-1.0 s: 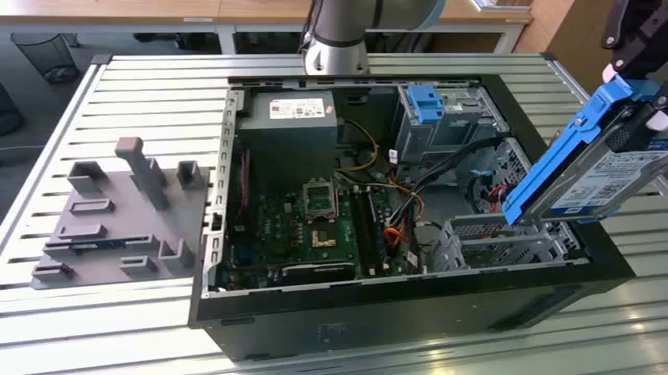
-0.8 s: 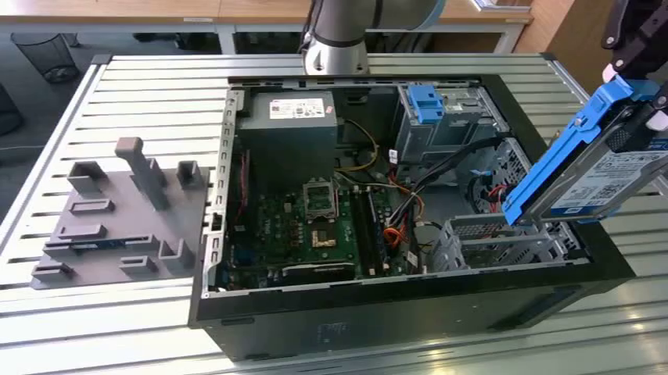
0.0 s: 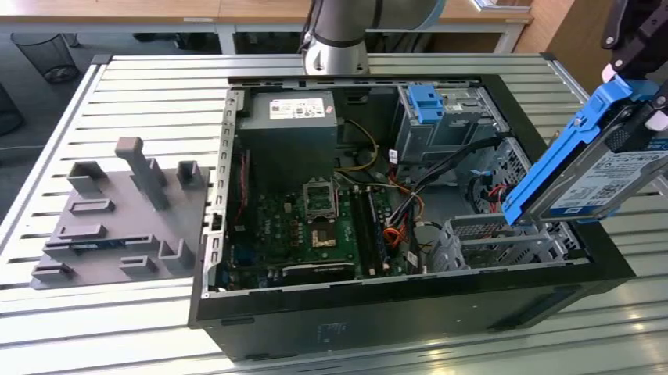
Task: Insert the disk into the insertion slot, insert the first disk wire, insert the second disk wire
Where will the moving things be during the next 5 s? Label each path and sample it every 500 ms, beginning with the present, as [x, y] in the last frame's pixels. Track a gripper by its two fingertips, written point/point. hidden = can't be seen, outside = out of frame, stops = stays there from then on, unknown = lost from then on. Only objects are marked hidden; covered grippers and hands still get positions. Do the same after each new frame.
hard disk in blue caddy: [610, 158] [606, 160] [602, 162] [598, 164] [594, 166] [591, 167] [588, 169] [586, 169] [585, 170] stops
gripper: [596, 118]/[619, 142] [590, 118]/[612, 143] [584, 121]/[605, 146] [579, 124]/[600, 149] [576, 126]/[597, 151] [573, 128]/[594, 153] [571, 129]/[591, 154] [569, 131]/[589, 155] [568, 132]/[587, 156] [566, 133]/[586, 158] [563, 135]/[583, 160]

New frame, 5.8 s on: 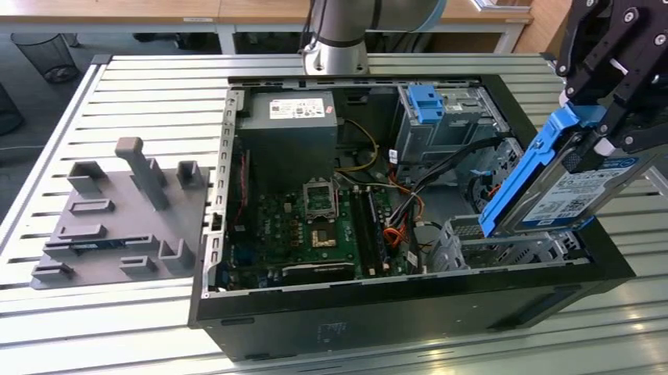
hard disk in blue caddy: [575, 175] [569, 172] [564, 172] [559, 173] [554, 175] [549, 177] [546, 178] [543, 179] [540, 181] stops
gripper: [558, 139]/[577, 164] [552, 138]/[570, 163] [547, 137]/[564, 160] [542, 139]/[559, 162] [535, 143]/[551, 166] [528, 145]/[543, 168] [525, 145]/[540, 168] [523, 147]/[537, 169] [520, 149]/[534, 172] [516, 152]/[530, 174] [515, 153]/[528, 176]

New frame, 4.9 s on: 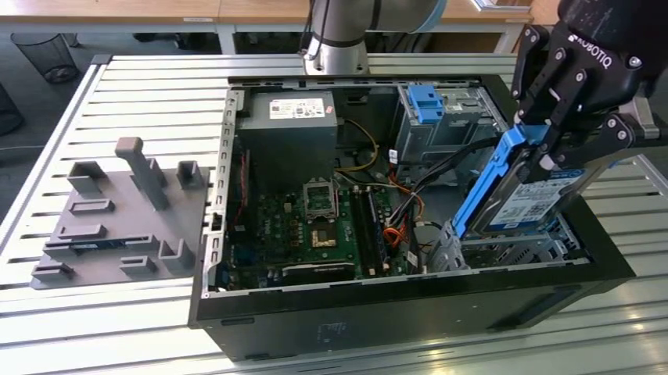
hard disk in blue caddy: [536, 184] [534, 187] [532, 189] [529, 192] [529, 192] [528, 193] [528, 193] [527, 194] [526, 194] [525, 196] [522, 198]
gripper: [515, 153]/[529, 175] [514, 155]/[527, 177] [511, 158]/[524, 180] [508, 161]/[521, 183] [507, 162]/[520, 184] [507, 162]/[520, 184] [507, 162]/[519, 185] [506, 163]/[519, 185] [506, 164]/[518, 186] stops

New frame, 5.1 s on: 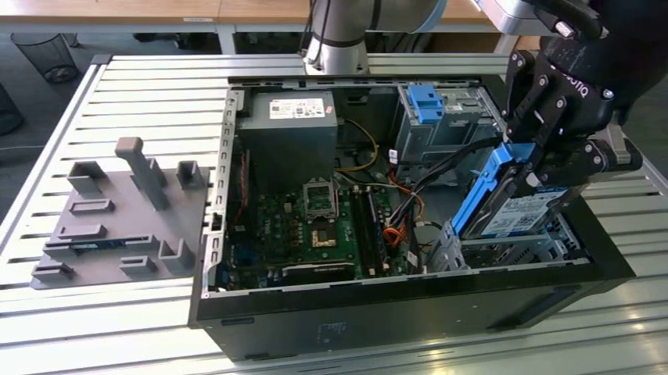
hard disk in blue caddy: [522, 199] [519, 202] [516, 204] [514, 207] [512, 209] [510, 211] [509, 213] [507, 214] [506, 216] stops
gripper: [503, 168]/[515, 190] [501, 171]/[513, 193] [499, 174]/[511, 196] [498, 177]/[509, 199] [496, 180]/[507, 201] [495, 182]/[506, 203] [493, 184]/[505, 205] [492, 185]/[503, 207] stops

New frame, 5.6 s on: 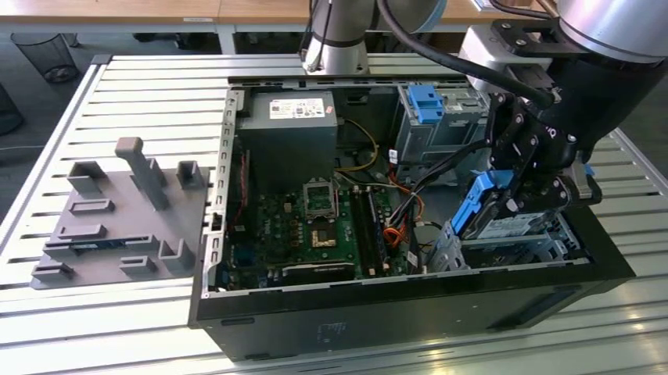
hard disk in blue caddy: [502, 220] [500, 221] [499, 223] [498, 224] [496, 226] [495, 228] [493, 231] [487, 239] [482, 247] [476, 255] [476, 255]
gripper: [488, 192]/[499, 213] [487, 193]/[498, 214] [486, 195]/[497, 216] [485, 197]/[495, 218] [484, 198]/[494, 220] [483, 200]/[493, 222] [482, 202]/[492, 223] [481, 203]/[491, 224] [479, 201]/[492, 228] [479, 202]/[491, 229] [479, 207]/[488, 226]

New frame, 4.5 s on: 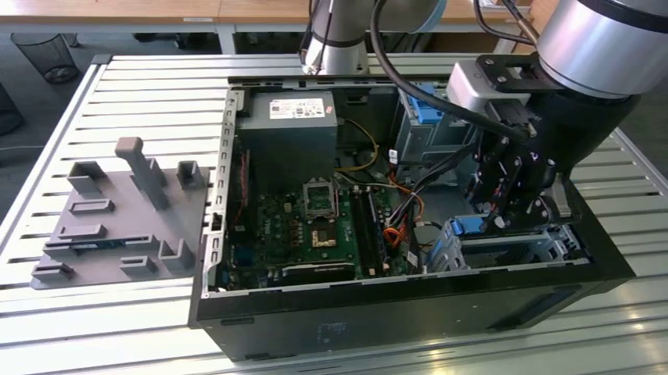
gripper: [479, 202]/[491, 229] [479, 207]/[488, 226] [481, 214]/[484, 221] [482, 218]/[482, 220] [481, 219]/[482, 221] [484, 219]/[485, 221] [488, 219]/[489, 221] [490, 219]/[491, 221] [495, 219]/[496, 221] [501, 218]/[502, 220] [503, 216]/[503, 218]

